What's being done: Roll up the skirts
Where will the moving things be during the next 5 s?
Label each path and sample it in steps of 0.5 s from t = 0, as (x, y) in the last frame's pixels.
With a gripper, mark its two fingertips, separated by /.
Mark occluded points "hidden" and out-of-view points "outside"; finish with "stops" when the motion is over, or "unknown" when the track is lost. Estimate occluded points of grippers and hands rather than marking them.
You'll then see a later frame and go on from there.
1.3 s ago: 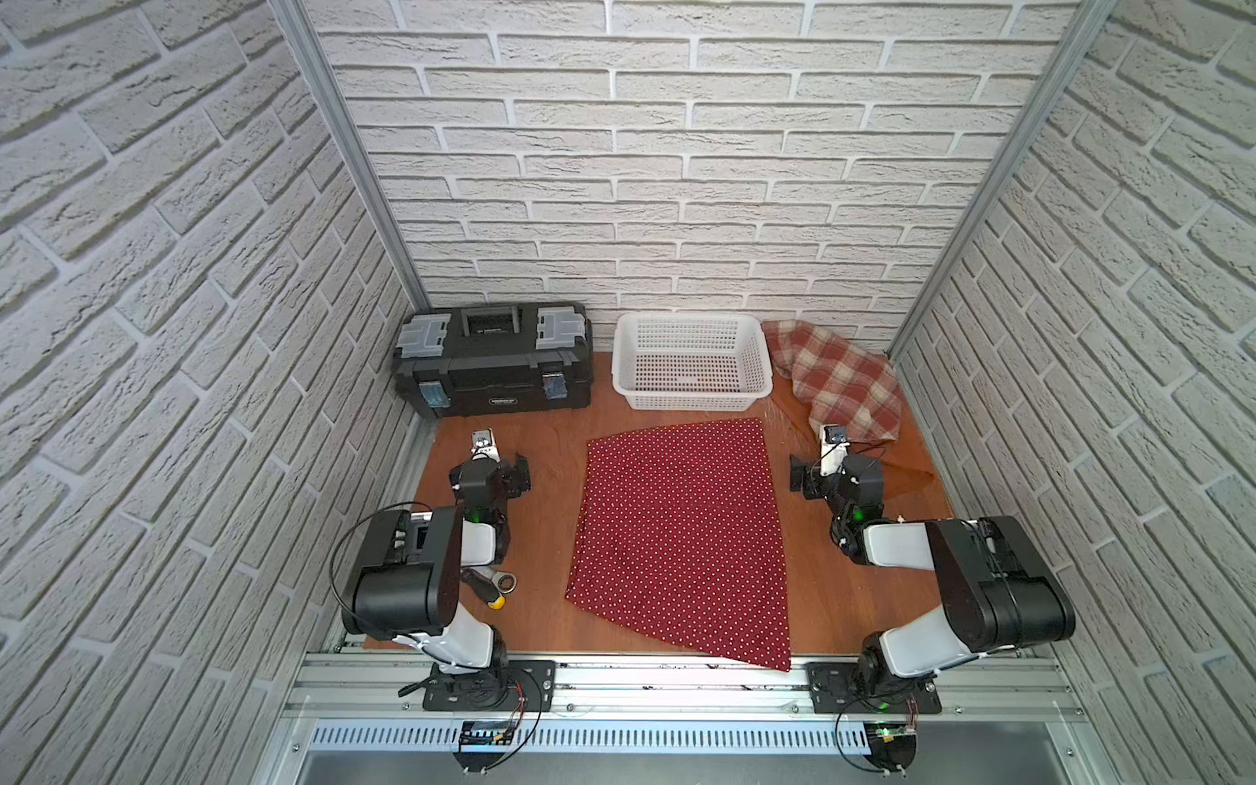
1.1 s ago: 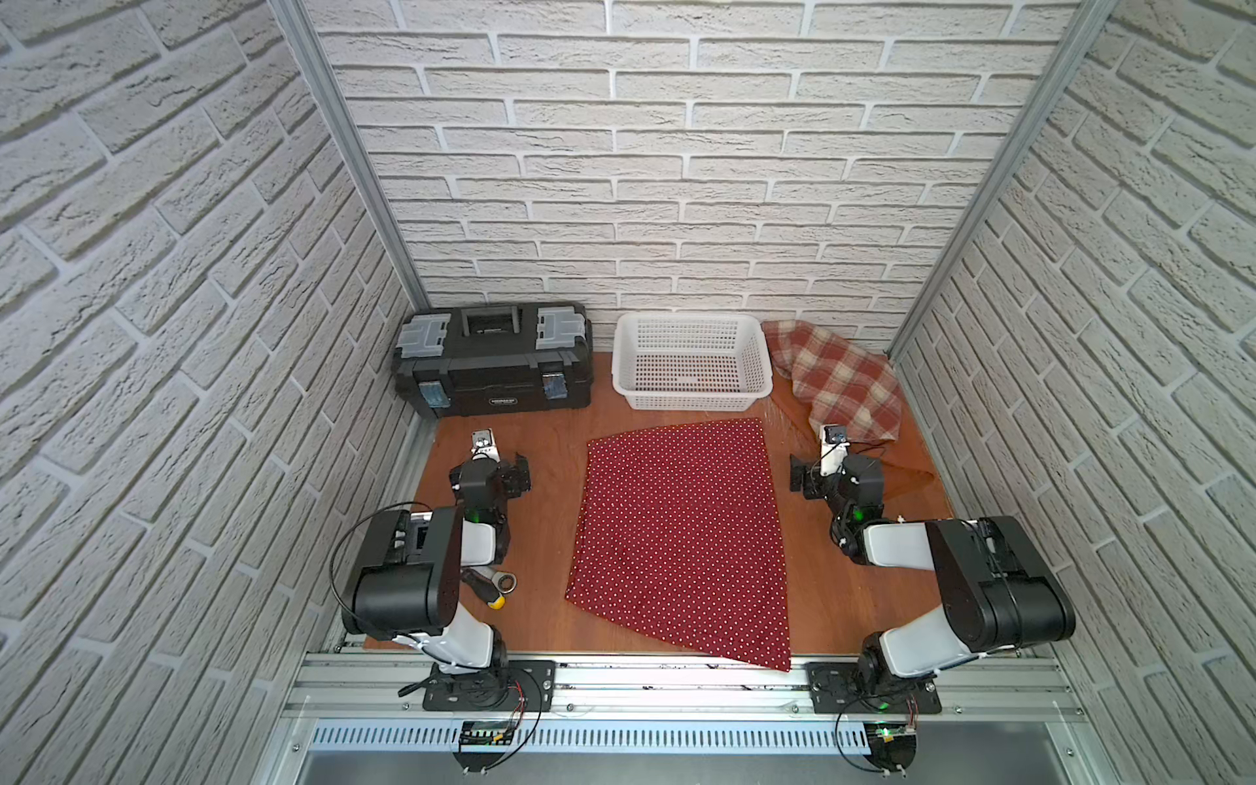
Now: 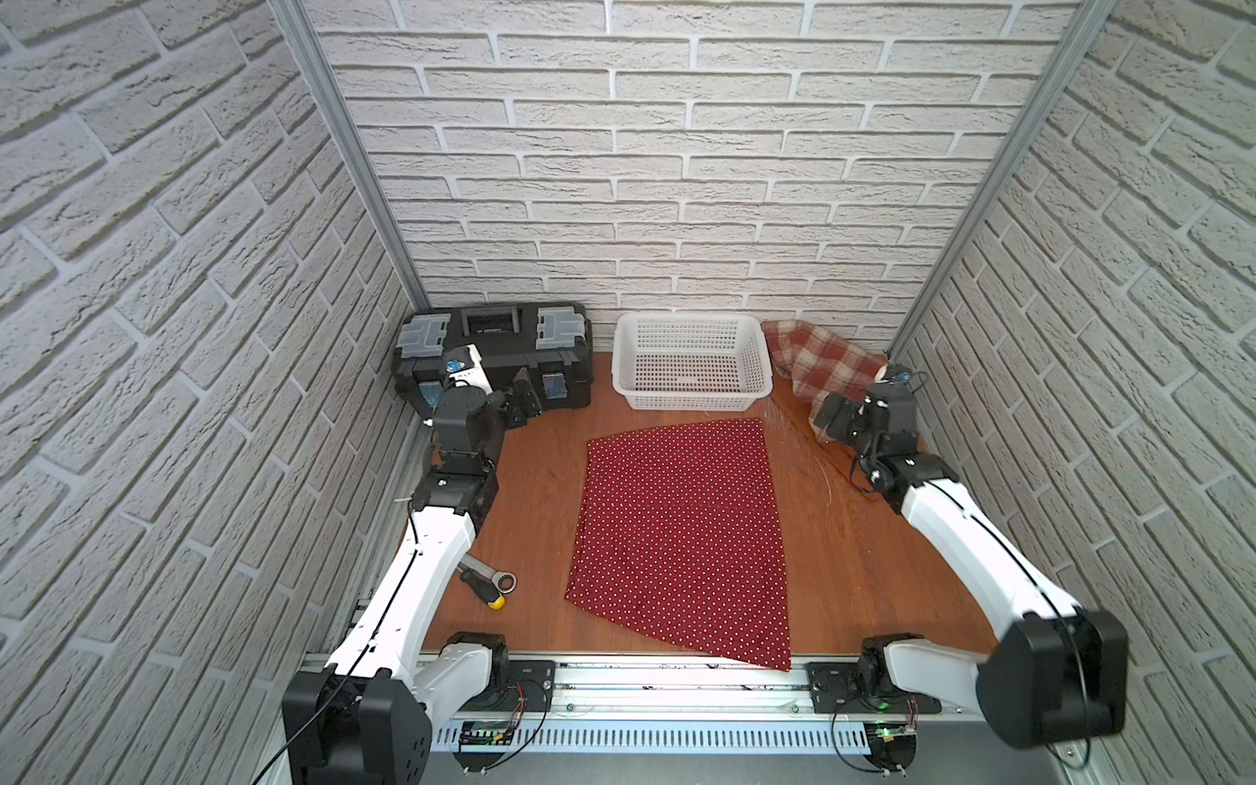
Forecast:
red polka-dot skirt: (681, 536) (681, 536) (681, 536) (681, 536) (679, 529) (679, 511) stops
robot's left gripper: (471, 388)/(523, 373) (477, 451)/(518, 424) (482, 442)/(521, 416) (597, 459)/(598, 458) (608, 502)/(609, 501) (608, 475)/(608, 475) (572, 471)/(597, 459) (549, 562)/(571, 549) (566, 563)/(582, 553) (573, 558)/(574, 557) (576, 556)/(577, 555)
robot's right gripper: (823, 401)/(870, 421) (795, 445)/(839, 429) (713, 445)/(756, 426) (759, 507)/(760, 506) (761, 503)/(762, 503) (756, 471)/(757, 471) (758, 468)/(777, 470) (770, 566)/(794, 568) (775, 592)/(799, 597) (760, 606)/(784, 612) (765, 613)/(774, 615)

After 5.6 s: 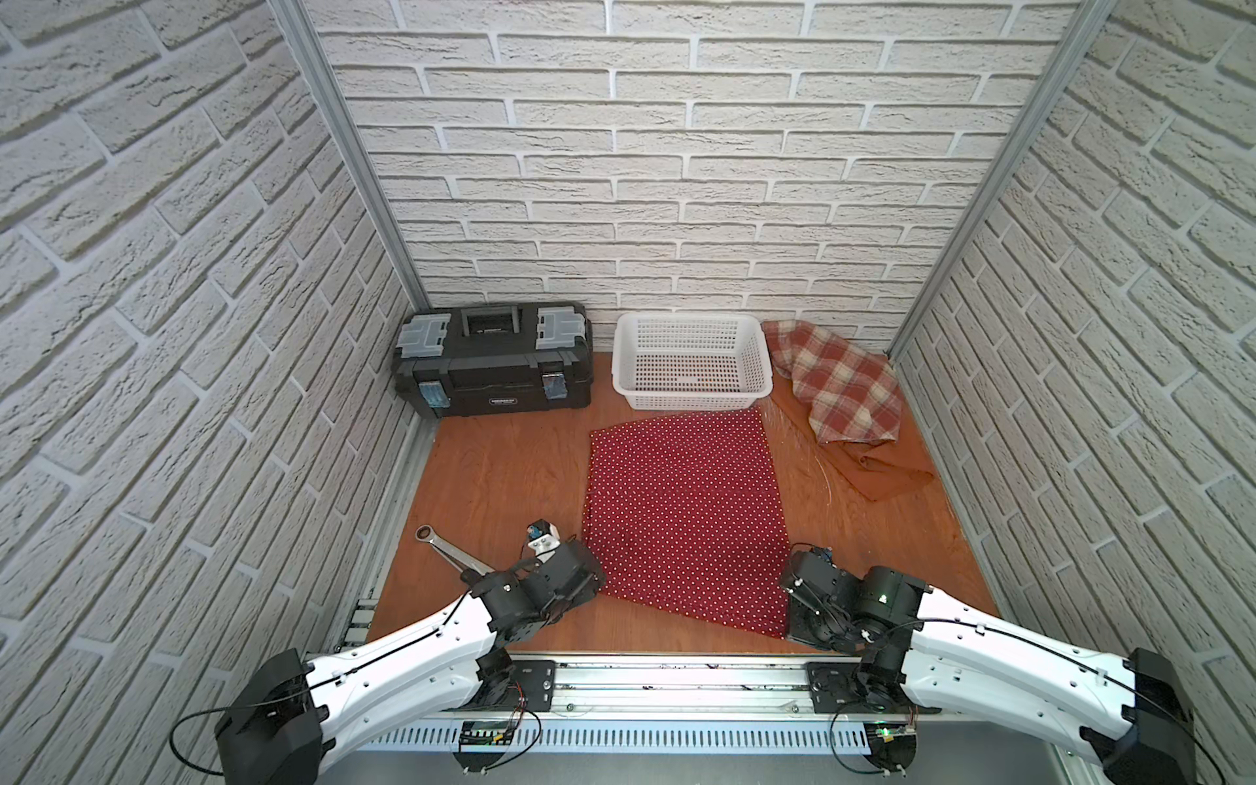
red polka-dot skirt: (685, 518) (685, 508) (681, 483) (678, 470) (677, 462) (677, 456) (677, 455) (677, 455) (697, 501) (713, 538) (716, 539)
robot's left gripper: (578, 579)/(580, 579) (590, 535)/(591, 534) (590, 477)/(592, 476) (587, 447)/(589, 446) (594, 424)/(595, 423) (594, 413)/(596, 413) (587, 411)/(608, 398) (578, 454)/(579, 453) (563, 455)/(564, 455) (615, 517)/(624, 515) (610, 541)/(632, 542)
robot's right gripper: (793, 631)/(795, 632) (792, 578)/(794, 578) (768, 487)/(769, 487) (763, 457)/(764, 457) (763, 443)/(764, 444) (760, 425)/(761, 425) (753, 435)/(768, 441) (659, 457)/(659, 457) (685, 522)/(686, 522) (721, 502)/(743, 499) (739, 457)/(763, 460)

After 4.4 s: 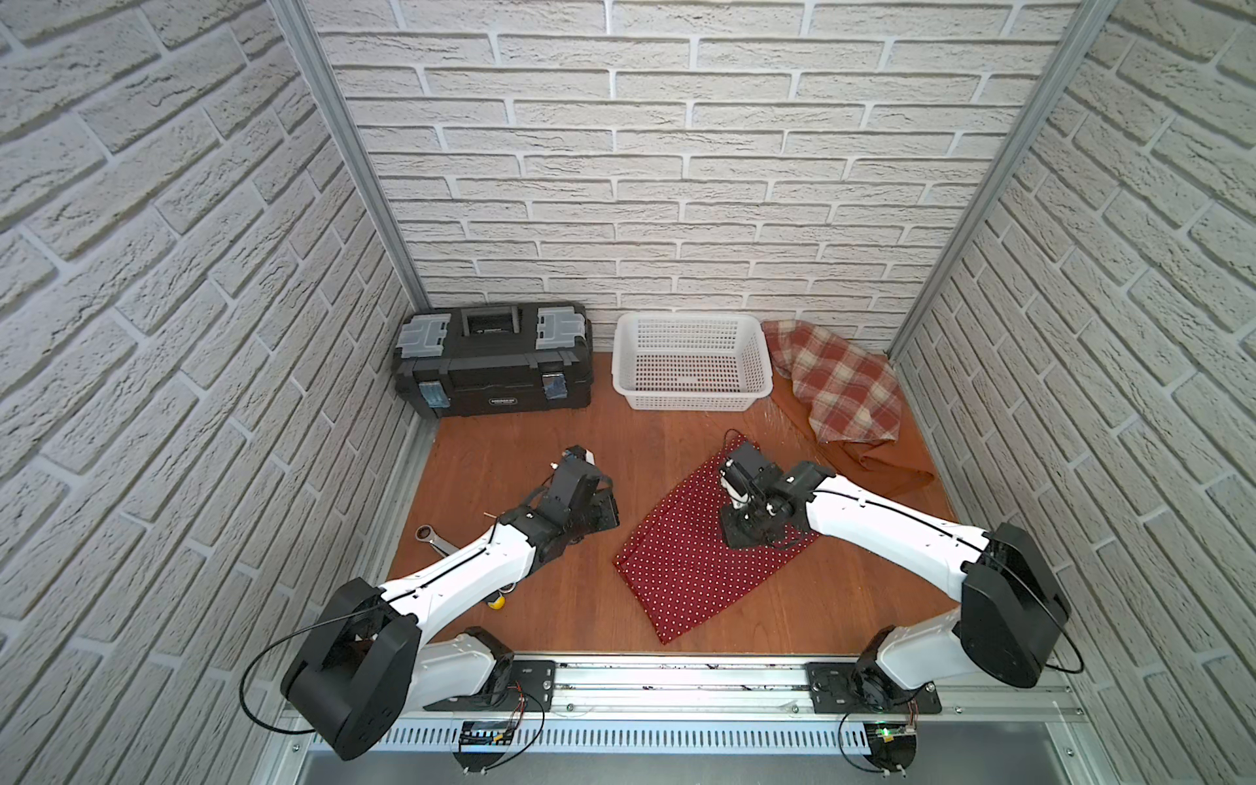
robot's left gripper: (611, 506)/(614, 505) (608, 536)/(630, 536) (622, 550)/(631, 552) (618, 544)/(640, 548) (626, 555)/(647, 560) (634, 563)/(635, 563) (633, 552)/(634, 552) (603, 542)/(617, 544) (604, 541)/(629, 545) (609, 550)/(631, 553) (637, 570)/(655, 574)
robot's right gripper: (723, 535)/(737, 533) (736, 455)/(760, 457) (735, 449)/(749, 452) (739, 454)/(751, 456) (741, 458)/(744, 459) (743, 459)/(744, 459) (747, 451)/(748, 451) (720, 442)/(729, 444) (723, 446)/(740, 449) (758, 516)/(759, 516) (752, 486)/(754, 486)

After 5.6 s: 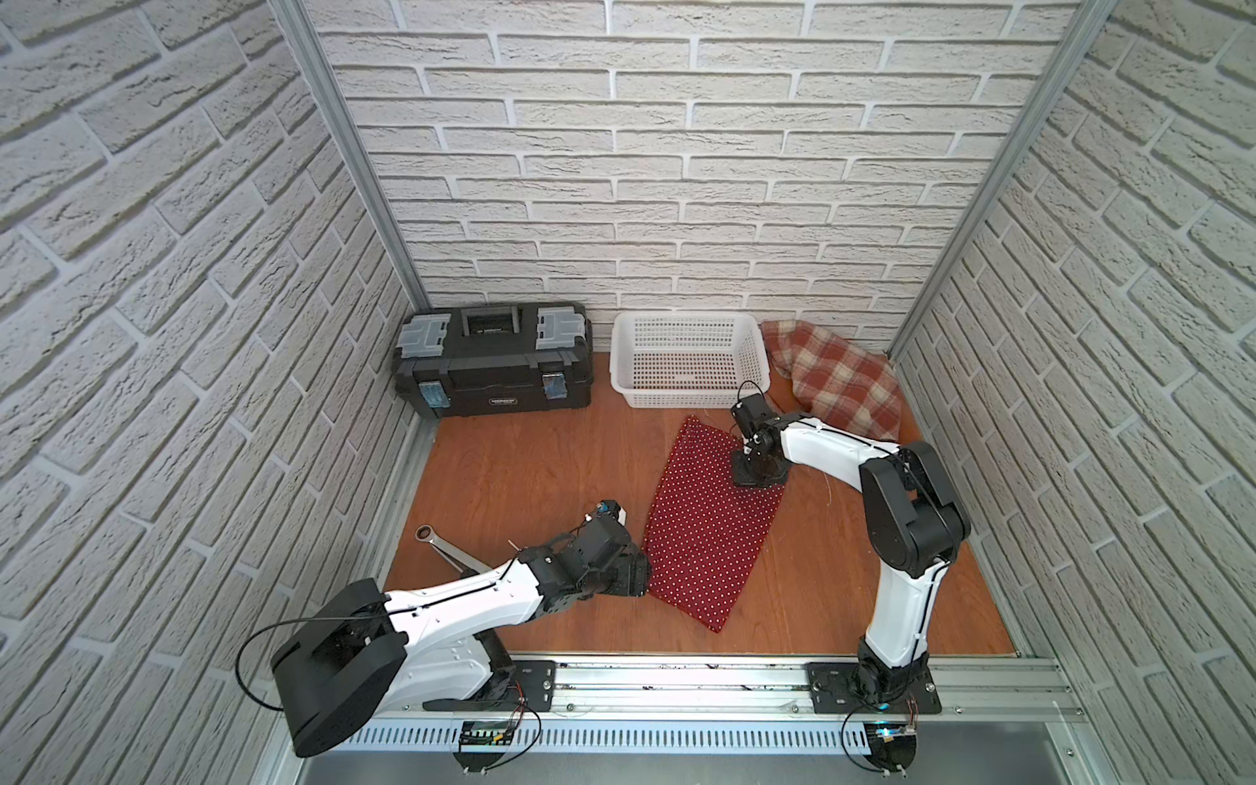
robot's left gripper: (611, 568)/(652, 572) (650, 584)/(659, 584) (651, 578)/(654, 578) (657, 561)/(660, 560) (654, 570)/(656, 569) (652, 573)/(654, 572) (647, 575)/(649, 574) (615, 569)/(638, 549) (571, 544)/(594, 521) (589, 560)/(616, 542) (591, 577)/(619, 562)
robot's right gripper: (745, 483)/(748, 483) (747, 491)/(749, 491) (739, 498)/(754, 497) (703, 617)/(730, 584) (660, 631)/(694, 589) (669, 608)/(702, 575) (686, 592)/(700, 577) (684, 598)/(685, 595) (660, 597)/(662, 594) (660, 595)/(667, 588) (662, 580)/(671, 571)

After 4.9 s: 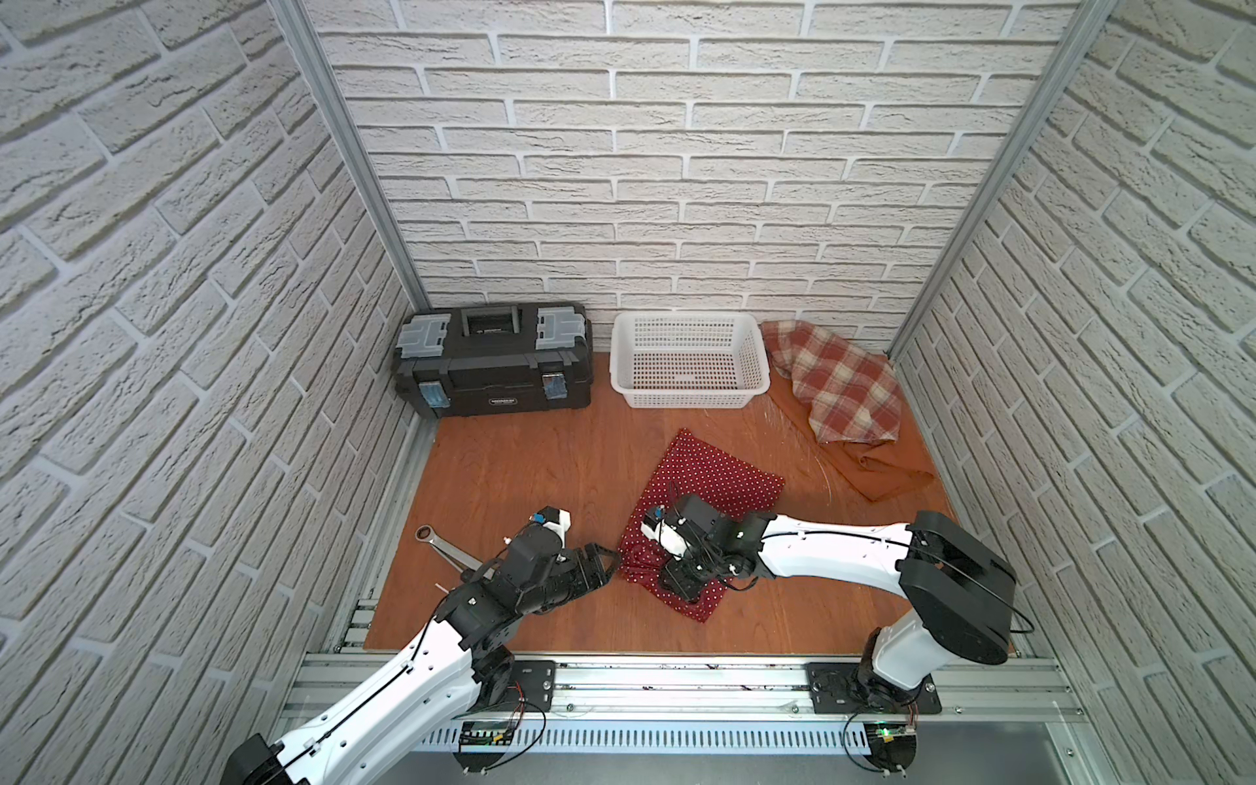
robot's left gripper: (591, 574)/(620, 559) (600, 585)/(626, 575) (607, 578)/(636, 570) (629, 560)/(648, 558) (652, 551)/(655, 552) (647, 559)/(650, 559) (636, 566)/(640, 565) (635, 575)/(639, 574) (627, 568)/(631, 567) (620, 565)/(634, 560) (578, 545)/(605, 533)
robot's right gripper: (660, 584)/(669, 575) (665, 560)/(675, 552) (670, 559)/(679, 550) (672, 558)/(680, 550) (683, 554)/(694, 544) (684, 590)/(702, 563) (674, 623)/(691, 592) (668, 601)/(685, 574) (662, 587)/(672, 575) (678, 577)/(680, 574) (680, 592)/(681, 589)

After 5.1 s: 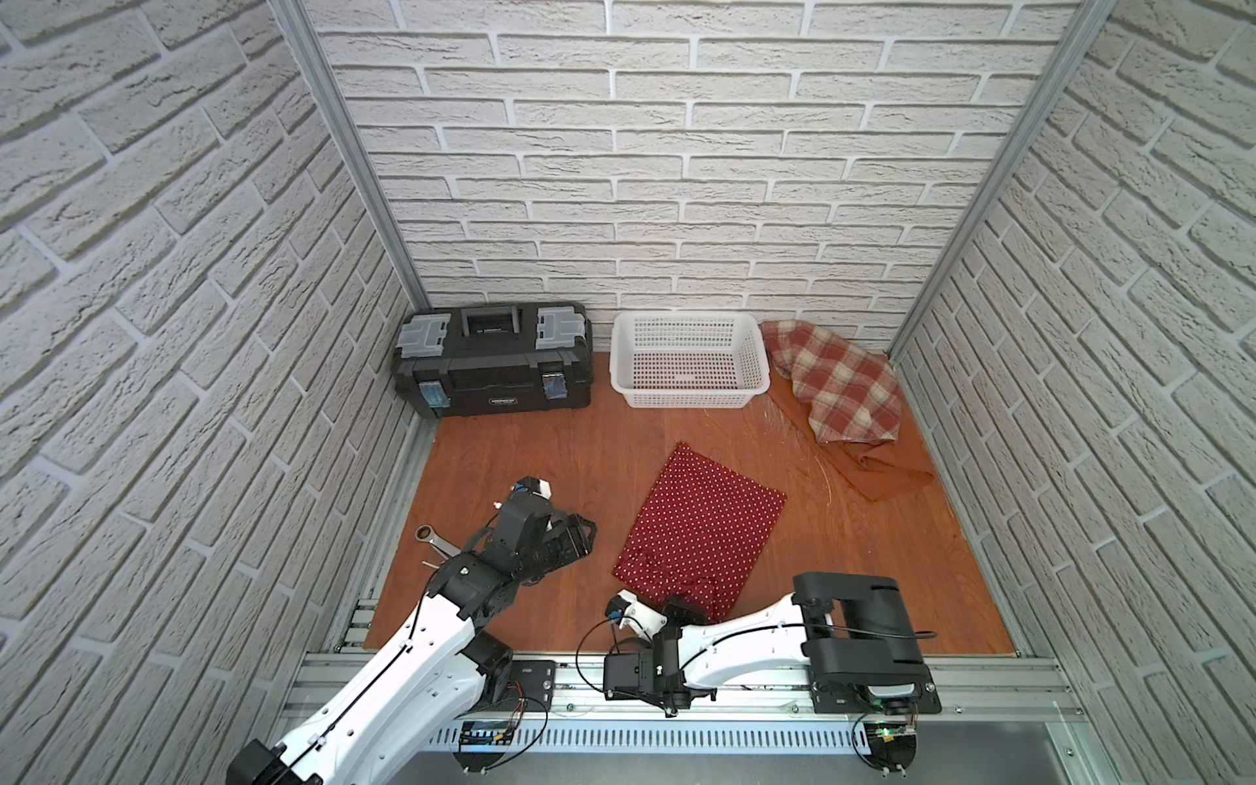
robot's left gripper: (569, 541)/(595, 528) (576, 548)/(600, 536) (585, 551)/(607, 541) (597, 556)/(621, 547) (605, 570)/(639, 559) (635, 557)/(651, 554) (650, 552)/(655, 552) (647, 552)/(651, 552) (640, 556)/(645, 555) (632, 556)/(637, 556) (630, 558)/(635, 558)
robot's right gripper: (672, 603)/(674, 599) (664, 620)/(667, 616) (657, 605)/(660, 603) (676, 591)/(680, 590) (680, 583)/(689, 580) (684, 581)/(694, 576) (703, 577)/(725, 568) (699, 603)/(722, 575) (673, 627)/(694, 586) (668, 593)/(687, 567) (701, 579)/(707, 568)

